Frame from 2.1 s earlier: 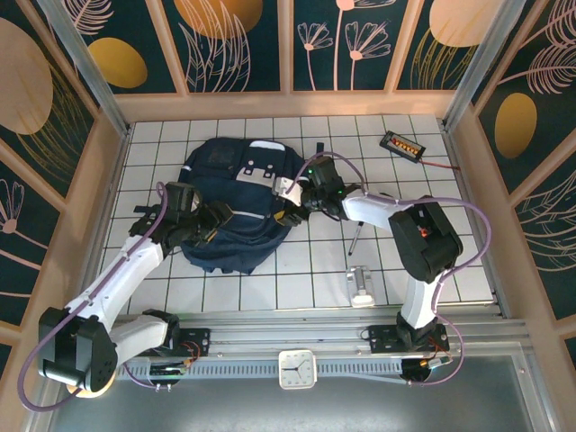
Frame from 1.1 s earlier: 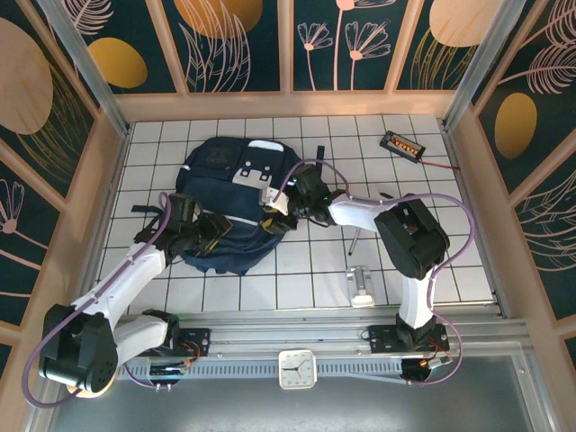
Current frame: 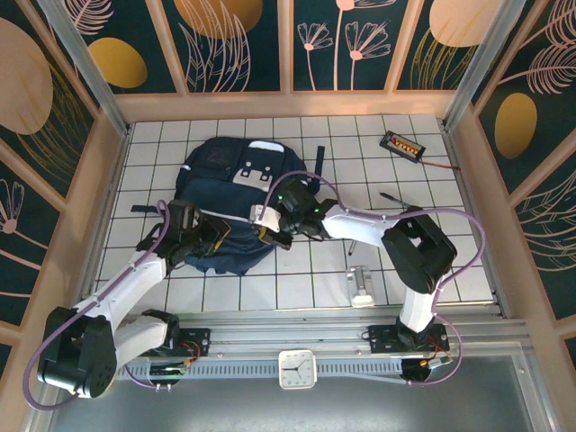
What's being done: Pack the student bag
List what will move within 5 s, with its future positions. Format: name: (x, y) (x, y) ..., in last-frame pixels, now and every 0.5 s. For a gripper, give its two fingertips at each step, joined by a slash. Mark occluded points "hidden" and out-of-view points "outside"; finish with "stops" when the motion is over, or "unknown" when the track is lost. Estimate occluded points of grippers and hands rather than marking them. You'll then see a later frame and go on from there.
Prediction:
robot's left gripper: (222, 237)/(227, 229) (227, 238)/(240, 220) (181, 219)/(202, 196) (175, 202)/(193, 192) (185, 195)/(197, 190) (200, 194)/(200, 194) (200, 187)/(200, 187) (197, 191)/(197, 191) (196, 195)/(196, 195) (202, 208)/(202, 208) (207, 205)/(207, 205)
robot's right gripper: (262, 237)/(262, 237) (254, 240)/(254, 240) (258, 239)/(258, 239) (260, 238)/(260, 238) (260, 237)/(260, 237) (263, 240)/(263, 240) (258, 243)/(258, 243) (256, 238)/(256, 238) (263, 228)/(263, 228) (260, 216)/(260, 216) (248, 234)/(248, 234)

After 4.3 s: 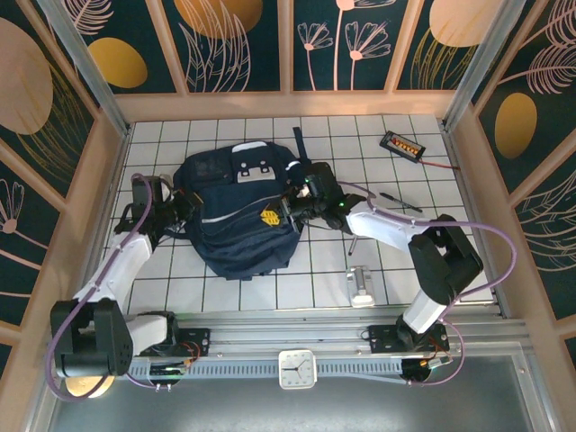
navy blue backpack: (240, 208) (236, 208) (233, 209) (229, 209) (229, 209) (229, 209) (228, 209) (227, 208) (224, 207) stops
robot's left gripper: (199, 202)/(199, 202) (208, 208)/(208, 208) (208, 197)/(208, 197) (204, 214)/(208, 209) (200, 222)/(209, 215) (192, 224)/(206, 215) (192, 225)/(206, 215) (192, 226)/(207, 215) (207, 227)/(220, 218) (234, 225)/(249, 220) (234, 227)/(247, 223)
robot's right gripper: (263, 217)/(263, 217) (243, 229)/(244, 229) (251, 237)/(252, 237) (261, 221)/(271, 228) (257, 209)/(266, 216) (257, 216)/(267, 223) (258, 218)/(268, 225) (252, 208)/(258, 212) (248, 203)/(249, 203) (245, 203)/(245, 203) (240, 205)/(240, 205)

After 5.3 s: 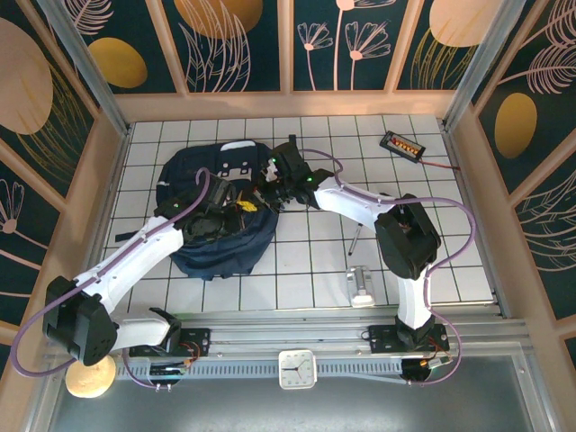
navy blue backpack: (220, 207) (230, 207) (240, 207) (244, 207) (240, 208) (241, 207) (253, 203) stops
robot's left gripper: (237, 225)/(237, 225) (211, 236)/(211, 236) (198, 233)/(198, 233) (202, 233)/(202, 233) (202, 235)/(202, 235) (203, 234)/(203, 234) (206, 223)/(206, 223) (175, 204)/(206, 200) (225, 190)/(256, 202) (249, 192)/(249, 192) (246, 188)/(247, 188)
robot's right gripper: (239, 204)/(239, 204) (252, 205)/(252, 206) (283, 196)/(283, 196) (274, 191)/(277, 197) (241, 196)/(247, 206) (257, 203)/(258, 205) (272, 199)/(273, 200) (275, 191)/(277, 192) (262, 179)/(263, 181) (261, 176)/(263, 179) (311, 143)/(334, 161)

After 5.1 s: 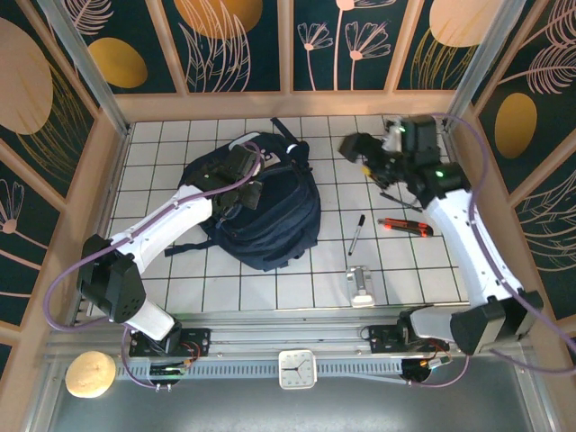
navy blue backpack: (255, 199) (255, 199) (255, 199) (255, 199) (260, 199) (268, 200) (269, 200) (275, 201) stops
white marker with black cap: (356, 235) (356, 235) (356, 235) (355, 231) (332, 208) (300, 182) hidden hidden hidden hidden hidden
robot's left gripper: (248, 189)/(248, 189) (250, 193)/(251, 193) (254, 187)/(254, 187) (254, 188)/(255, 188) (260, 184)/(260, 184) (264, 180)/(265, 180) (266, 178)/(266, 178) (268, 181)/(268, 181) (269, 182)/(270, 182) (271, 186)/(272, 186) (272, 188)/(272, 188)
robot's right gripper: (339, 150)/(360, 168) (361, 216)/(377, 225) (351, 229)/(361, 233) (356, 231)/(359, 232) (341, 194)/(342, 194) (281, 177)/(282, 178) (272, 177)/(282, 189) (300, 160)/(314, 171) (353, 185)/(374, 175) (384, 207)/(399, 199) (395, 210)/(409, 203)

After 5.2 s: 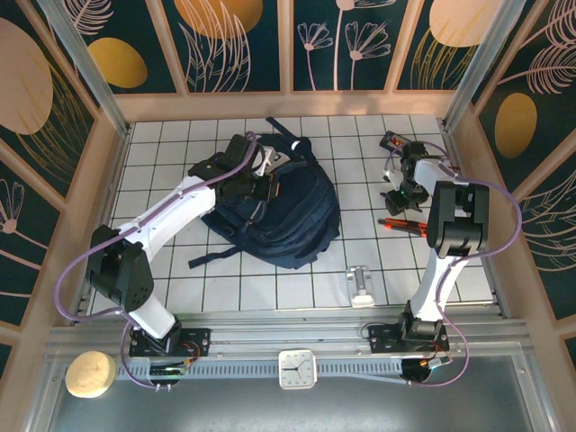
black pen: (401, 203) (401, 202) (400, 201) (390, 180) (331, 194) (291, 210) hidden hidden hidden hidden hidden
robot's left gripper: (272, 188)/(272, 188) (272, 190)/(273, 190) (273, 191)/(274, 191) (274, 190)/(275, 190) (276, 187)/(276, 187) (274, 186)/(274, 185) (268, 182)/(268, 182) (267, 185)/(279, 183) (229, 209)/(244, 202) (230, 209)/(240, 200) (235, 209)/(244, 201)
robot's right gripper: (395, 212)/(409, 205) (396, 206)/(410, 200) (397, 205)/(401, 203) (394, 188)/(396, 188) (317, 193)/(319, 193) (289, 204)/(290, 205) (271, 186)/(279, 197) (288, 182)/(302, 189) (292, 190)/(316, 198) (286, 201)/(310, 208) (286, 198)/(312, 206)

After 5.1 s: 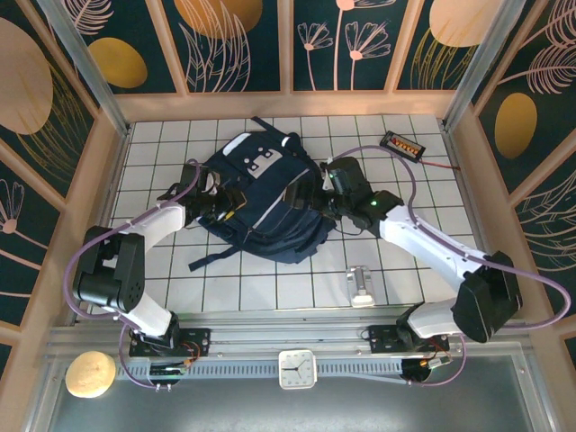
navy blue backpack: (267, 196) (274, 192) (284, 189) (284, 189) (284, 189) (283, 190) (274, 192) (264, 192) (258, 192) stops
robot's left gripper: (235, 209)/(243, 202) (246, 201)/(246, 201) (265, 201)/(265, 201) (265, 201)/(265, 201) (265, 201)/(265, 201) (262, 202)/(262, 202) (249, 204)/(249, 204) (238, 195)/(241, 194) (225, 230)/(240, 207) (244, 221)/(249, 200) (249, 211)/(249, 211)
robot's right gripper: (288, 196)/(314, 204) (302, 177)/(325, 187) (271, 241)/(289, 241) (276, 228)/(290, 228) (287, 227)/(288, 227) (293, 230)/(293, 230) (310, 216)/(310, 216) (300, 210)/(300, 210) (273, 223)/(273, 223) (274, 222)/(274, 222) (279, 216)/(279, 216)

